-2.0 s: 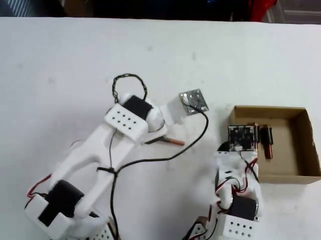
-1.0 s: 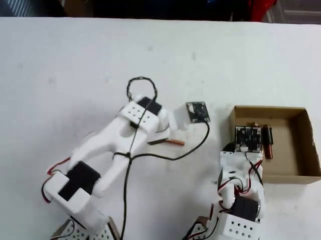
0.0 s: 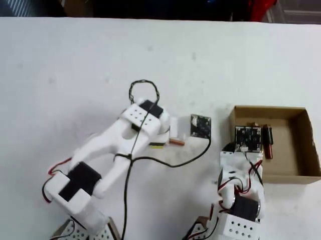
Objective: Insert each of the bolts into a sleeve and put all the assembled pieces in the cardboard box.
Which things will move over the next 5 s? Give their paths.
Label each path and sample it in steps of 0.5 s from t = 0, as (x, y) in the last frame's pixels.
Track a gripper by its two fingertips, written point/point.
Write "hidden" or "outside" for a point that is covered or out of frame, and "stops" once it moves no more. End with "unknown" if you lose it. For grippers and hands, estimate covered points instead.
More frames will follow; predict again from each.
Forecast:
copper bolt: (170, 140) (171, 140) (168, 140) (166, 139) (152, 140) (128, 142) (113, 143) (115, 142) stops
left gripper: (157, 134)/(157, 148) (160, 135)/(159, 146) (157, 135)/(156, 146) (156, 135)/(155, 144) (141, 136)/(140, 144) (117, 138)/(115, 145) (102, 139)/(100, 146) (104, 137)/(102, 145) (105, 139)/(103, 149) (105, 139)/(103, 151) (106, 134)/(110, 144)

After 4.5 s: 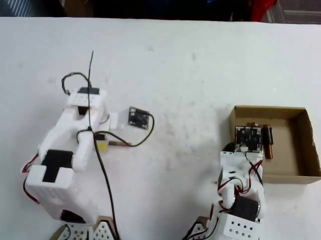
left gripper: (105, 139)/(103, 151) (106, 134)/(110, 144) (107, 130)/(118, 137) (101, 135)/(117, 142) (99, 135)/(117, 126) (102, 140)/(119, 125) (100, 139)/(111, 120) (97, 139)/(106, 116) (99, 149)/(109, 138) (102, 148)/(111, 140) (103, 147)/(111, 140)

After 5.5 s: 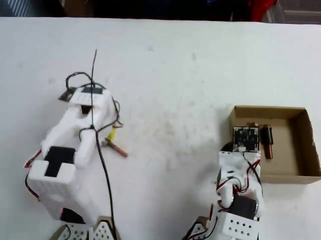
copper bolt: (116, 148) (99, 151) (99, 151) (97, 150) (93, 146) (92, 147) hidden hidden (102, 95) (108, 87) (123, 91)
black sleeve: hidden hidden hidden hidden hidden hidden hidden (163, 127) (151, 130) stops
cardboard box: (275, 144) (275, 144) (275, 144) (270, 146) (266, 149) stops
assembled bolt and sleeve: (268, 142) (268, 142) (268, 142) (263, 143) (257, 145) stops
assembled bolt and sleeve: (255, 139) (255, 139) (255, 139) (251, 140) (247, 141) stops
left gripper: (104, 145)/(110, 140) (98, 140)/(107, 143) (98, 140)/(106, 143) (95, 138)/(104, 140) (91, 133)/(101, 135) (90, 132)/(99, 134) (89, 125)/(99, 127) (89, 109)/(100, 110) (96, 91)/(109, 94) (102, 85)/(116, 86) (117, 89)/(132, 90)
right gripper: (229, 143)/(239, 143) (229, 143)/(239, 143) (229, 143)/(239, 143) (216, 143)/(226, 141) (194, 142)/(204, 138) (191, 136)/(201, 132) (171, 131)/(181, 126) (155, 125)/(167, 119) (143, 129)/(154, 122) stops

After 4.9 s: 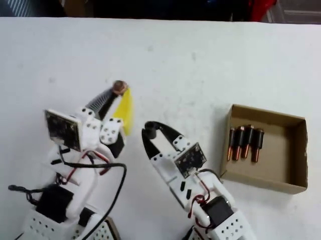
copper bolt: (120, 89) (137, 98) (142, 101) (145, 108) (147, 117) (147, 122) (148, 124) (149, 126) (150, 131) stops
left gripper: (114, 87)/(128, 88) (131, 97)/(145, 99) (136, 99)/(149, 102) (139, 105)/(152, 108) (141, 113)/(153, 116) (141, 117)/(154, 121) (141, 118)/(157, 124) (142, 120)/(161, 129) (135, 118)/(167, 136) (114, 103)/(145, 116) (78, 99)/(87, 102)

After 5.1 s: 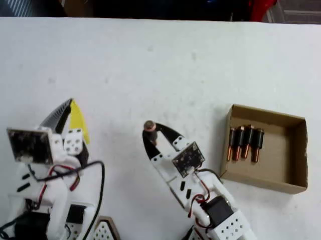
copper bolt: (151, 133) (151, 133) (151, 133) (152, 133) (157, 132) (167, 132) (194, 125) (244, 108) hidden hidden hidden
black sleeve: (151, 132) (151, 132) (151, 133) (152, 133) (157, 133) (167, 133) (194, 126) (244, 109) hidden hidden hidden
left gripper: (71, 99)/(74, 100) (66, 119)/(69, 119) (73, 132)/(76, 132) (80, 145)/(83, 146) (85, 154)/(88, 155) (87, 155)/(90, 156) stops
right gripper: (144, 130)/(156, 124) (144, 130)/(156, 124) (144, 131)/(156, 125) (144, 131)/(156, 125) (150, 131)/(162, 125) (161, 131)/(173, 126) (188, 123)/(200, 120) (237, 105)/(251, 105) (280, 118)/(292, 120) (277, 141)/(288, 142) (271, 147)/(283, 147)

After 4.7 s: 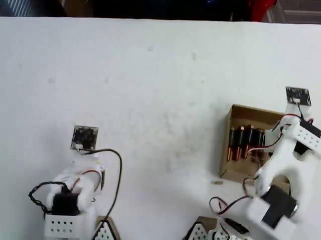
right gripper: (272, 149)/(282, 150) (271, 145)/(283, 146) (269, 142)/(283, 142) (265, 124)/(283, 122) (259, 94)/(281, 93) (251, 71)/(293, 66) (234, 111)/(293, 103) (228, 134)/(276, 128) (222, 132)/(227, 132) (219, 133)/(224, 133) (218, 134)/(222, 134)

